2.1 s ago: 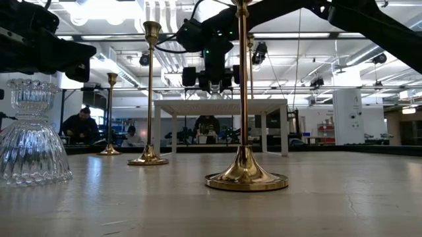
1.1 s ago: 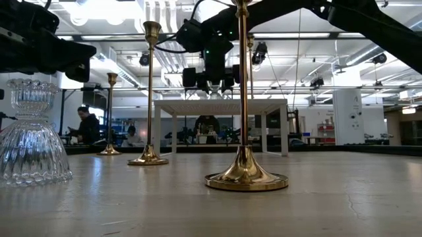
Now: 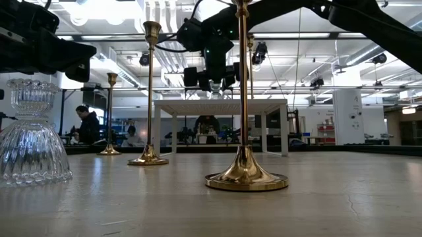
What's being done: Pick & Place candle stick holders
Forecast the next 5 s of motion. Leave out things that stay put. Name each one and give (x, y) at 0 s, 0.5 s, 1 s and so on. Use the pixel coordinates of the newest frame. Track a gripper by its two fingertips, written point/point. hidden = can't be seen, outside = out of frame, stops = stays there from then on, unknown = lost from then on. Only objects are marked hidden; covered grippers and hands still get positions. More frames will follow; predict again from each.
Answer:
robot's right gripper: (212, 91)/(222, 90) (214, 90)/(224, 89) (215, 87)/(225, 86) (212, 88)/(227, 86) (208, 81)/(227, 79) (209, 54)/(226, 51) outside outside (304, 10)/(304, 10) (302, 47)/(302, 47) (318, 61)/(318, 61)

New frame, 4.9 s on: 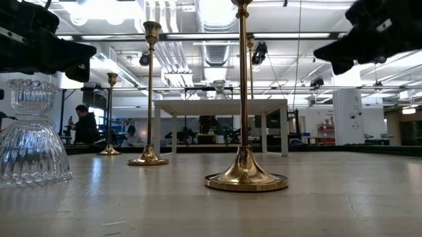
robot's left gripper: (96, 55)/(96, 55) (96, 55)/(96, 55) (96, 55)/(96, 55) (96, 55)/(96, 55) (96, 50)/(96, 50) (101, 7)/(101, 7) (97, 64)/(98, 62) (91, 82)/(99, 82) (88, 99)/(96, 100) (98, 107)/(105, 108) (102, 107)/(110, 107)
robot's right gripper: (313, 55)/(313, 55) (330, 64)/(330, 64) stops

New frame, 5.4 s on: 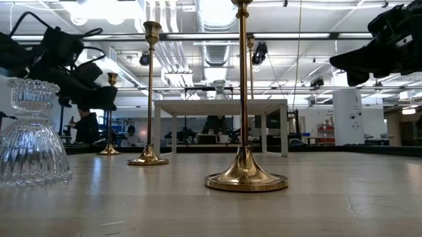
slender brass candlestick: (110, 115) (111, 114) (116, 104) (126, 87) (137, 68) (134, 53) (127, 43) (120, 34) (115, 20) (111, 7) (134, 4)
robot's left gripper: (110, 107)/(117, 107) (114, 109)/(117, 109) (120, 101)/(120, 101) (134, 74)/(135, 74) (140, 64)/(141, 64) (136, 47)/(136, 47) (129, 41)/(130, 41) (119, 34)/(119, 34) (110, 7)/(110, 7) outside outside

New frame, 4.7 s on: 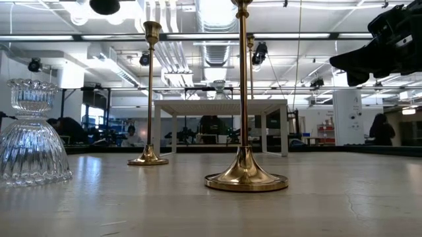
slender brass candlestick: (109, 1) (150, 9) (181, 27) (186, 48) (190, 63) (190, 70) stops
robot's left gripper: outside outside (183, 21)/(183, 21) (188, 44)/(188, 44) (190, 61)/(190, 61) (190, 66)/(190, 66) (189, 71)/(189, 71) (189, 71)/(189, 71) (190, 72)/(190, 72) (189, 74)/(192, 73) (185, 73)/(192, 71)

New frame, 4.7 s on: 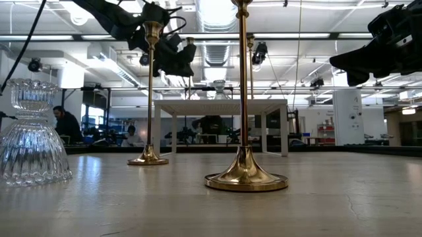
robot's left gripper: (188, 74)/(192, 73) (181, 72)/(190, 69) (165, 54)/(174, 50) (160, 25)/(166, 17) outside outside outside outside (108, 46)/(95, 31) (118, 56)/(107, 45) (135, 66)/(127, 56)

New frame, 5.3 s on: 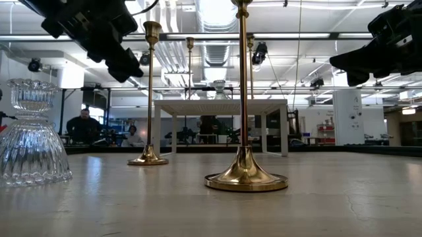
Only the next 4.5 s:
slender brass candlestick: (150, 94) (150, 94) (150, 94) (150, 94) (150, 94) (151, 89) (155, 76) (153, 69) (133, 76) (119, 88)
robot's left gripper: (144, 67)/(138, 58) (152, 69)/(145, 61) (156, 66)/(151, 59) (162, 67)/(155, 58) (164, 68)/(158, 59) (163, 67)/(161, 65) (167, 49)/(167, 49) (163, 32)/(163, 31) (143, 52)/(143, 52) (125, 66)/(125, 66)

